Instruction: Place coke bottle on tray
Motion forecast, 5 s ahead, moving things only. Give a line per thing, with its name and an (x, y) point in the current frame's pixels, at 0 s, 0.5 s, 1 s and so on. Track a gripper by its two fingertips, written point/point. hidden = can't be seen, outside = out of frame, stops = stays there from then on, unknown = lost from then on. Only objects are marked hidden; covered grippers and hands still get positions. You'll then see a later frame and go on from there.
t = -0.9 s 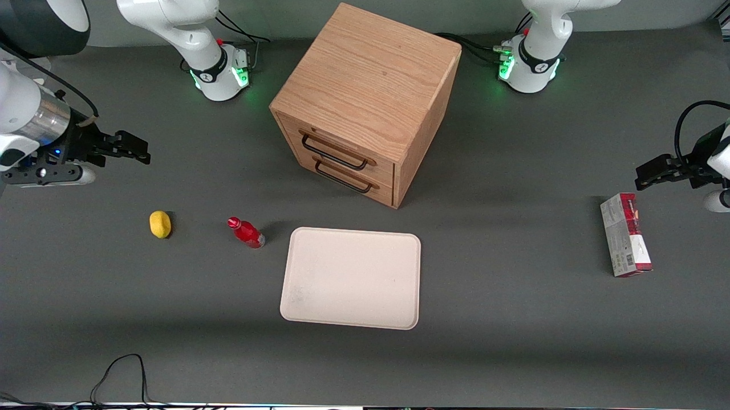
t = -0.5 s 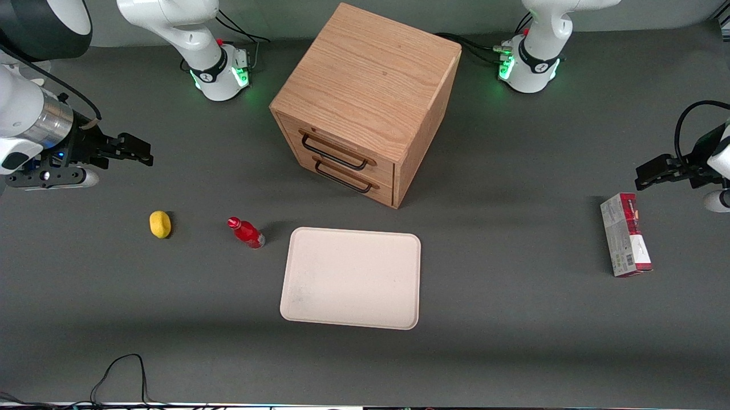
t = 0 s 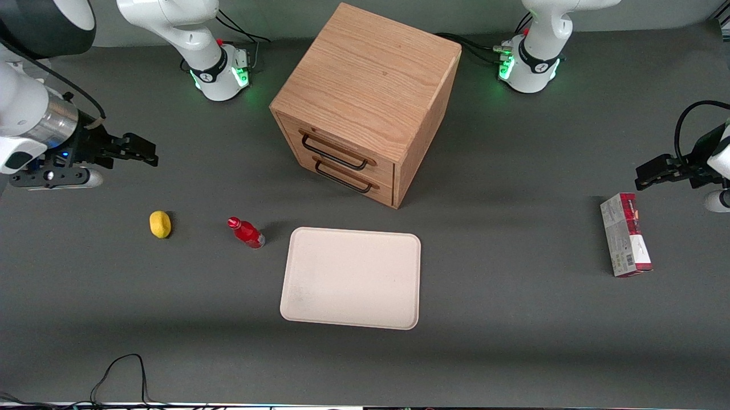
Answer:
red coke bottle: (246, 232) (246, 232) (246, 232) (246, 232) (246, 232) (246, 232) (246, 232) (245, 232) (239, 231) (221, 222) (230, 236)
gripper: (114, 164)/(155, 162) (174, 155)/(216, 154) (176, 162)/(217, 164) (201, 212)/(237, 214) (220, 230)/(253, 231) (221, 229)/(253, 230) (218, 224)/(250, 225) (229, 224)/(241, 225) (228, 224)/(239, 225) (180, 196)/(194, 198) (147, 167)/(162, 169)

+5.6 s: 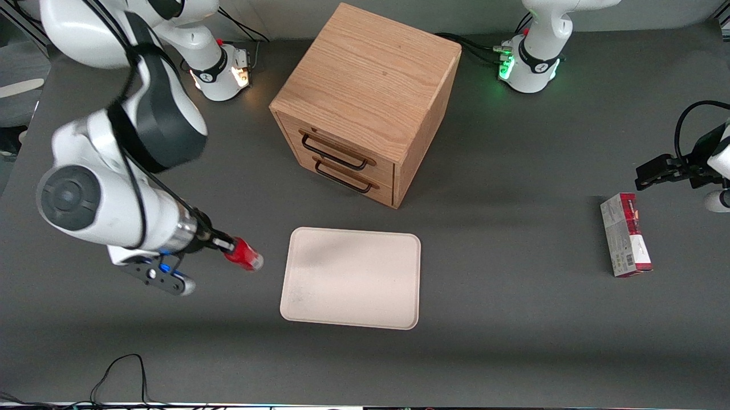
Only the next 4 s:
red coke bottle: (241, 253) (268, 280) (285, 292) (290, 294) stops
gripper: (220, 238)/(232, 243) (257, 270)/(267, 277) (276, 281)/(286, 288) (279, 281)/(288, 288) (274, 277)/(294, 293) (269, 274)/(296, 296) (226, 250)/(259, 266) (152, 188)/(191, 193) (118, 151)/(158, 148)

